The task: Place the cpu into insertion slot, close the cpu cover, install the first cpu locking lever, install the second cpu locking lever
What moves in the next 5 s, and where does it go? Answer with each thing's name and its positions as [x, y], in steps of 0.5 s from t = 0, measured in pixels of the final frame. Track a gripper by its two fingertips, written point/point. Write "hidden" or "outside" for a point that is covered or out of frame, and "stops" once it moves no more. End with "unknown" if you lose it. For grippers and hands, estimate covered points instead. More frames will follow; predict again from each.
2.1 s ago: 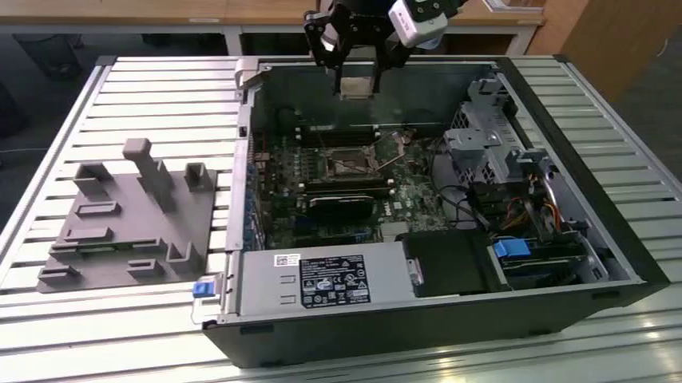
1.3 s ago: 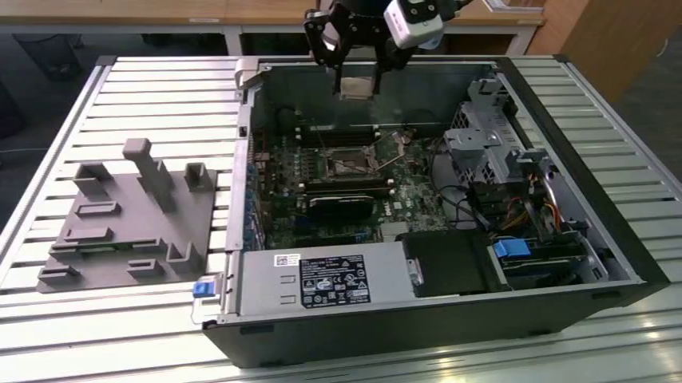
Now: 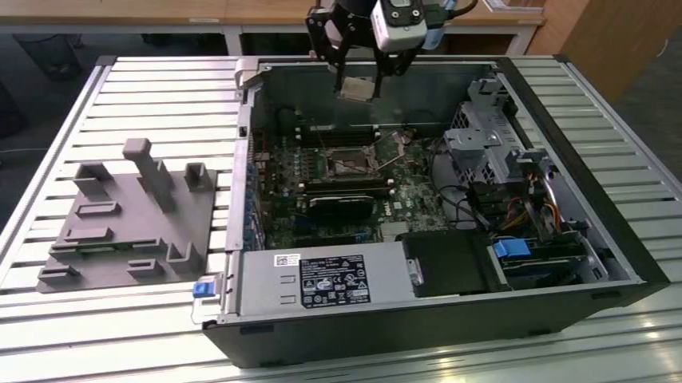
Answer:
gripper: [372, 106]/[342, 100] [373, 107]/[343, 100] [373, 109]/[344, 100] [374, 110]/[345, 100] [374, 111]/[347, 100] [374, 112]/[348, 100] [374, 114]/[349, 100] [374, 115]/[351, 100] stops

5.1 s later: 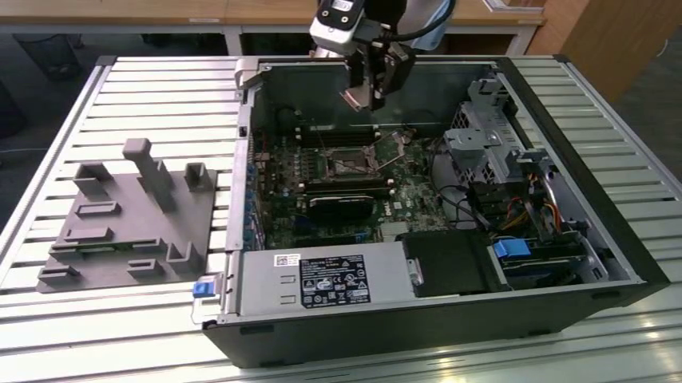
square silver CPU: [360, 97] [361, 97] [361, 99] [361, 101] [361, 104] [361, 107] [360, 109] [360, 113] [360, 116] stops
gripper: [373, 120]/[356, 102] [373, 122]/[358, 102] [372, 123]/[359, 103] [371, 126]/[361, 105] [370, 129]/[362, 108] [369, 131]/[363, 110] [368, 135]/[362, 114] [368, 138]/[362, 117] [368, 140]/[362, 119] stops

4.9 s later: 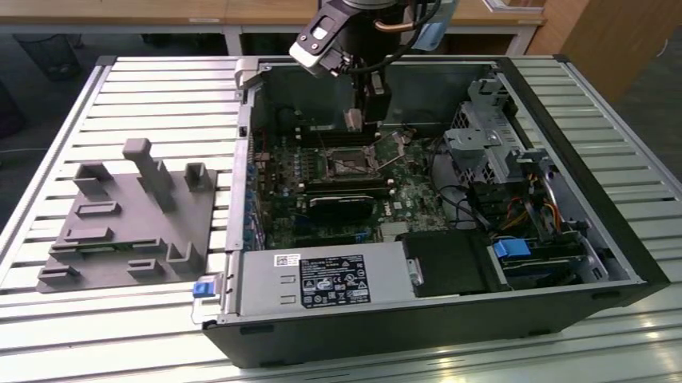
square silver CPU: [359, 120] [359, 122] [358, 124] [358, 126] [358, 128] [357, 129] [357, 130] [357, 132] [356, 134] stops
gripper: [367, 143]/[361, 122] [367, 146]/[361, 125] [367, 147]/[361, 126] [366, 149]/[361, 128] [366, 150]/[360, 129] [366, 152]/[360, 131] [366, 153]/[360, 132] [366, 155]/[360, 135] [365, 157]/[359, 137] stops

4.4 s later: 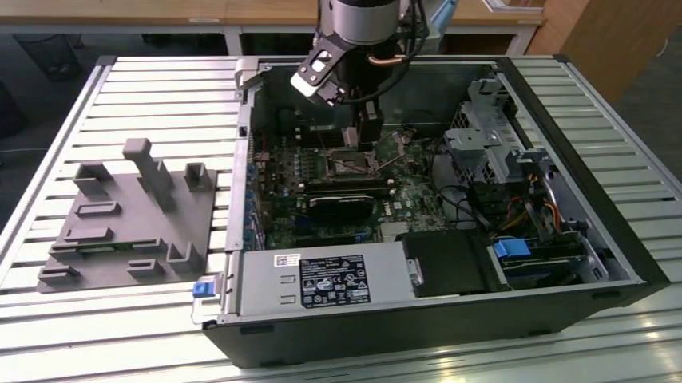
square silver CPU: [356, 136] [356, 139] [356, 140] [356, 141] [356, 143] [355, 146] [354, 148] [354, 150] stops
gripper: [364, 159]/[359, 139] [363, 162]/[358, 142] [363, 162]/[358, 142] [363, 163]/[358, 143] [362, 164]/[358, 144] [362, 166]/[358, 146] [361, 169]/[357, 149] [360, 170]/[356, 150] [359, 170]/[355, 151] stops

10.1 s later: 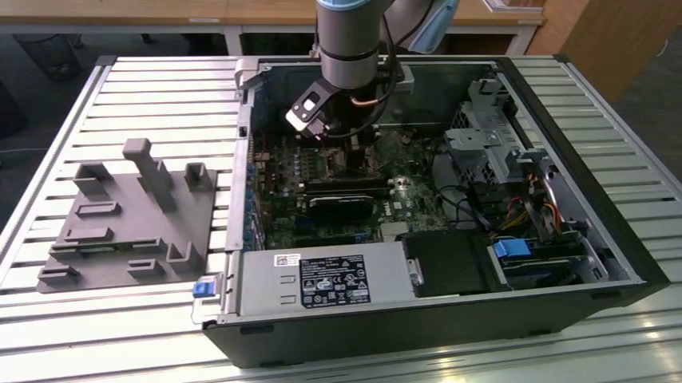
gripper: [352, 178]/[349, 160] [352, 179]/[349, 161] [352, 179]/[349, 161] [352, 181]/[349, 159] [352, 181]/[349, 159] [352, 179]/[349, 158] [353, 178]/[349, 156] [353, 175]/[349, 153] [352, 170]/[350, 156] [352, 166]/[351, 160] [351, 163]/[351, 162]

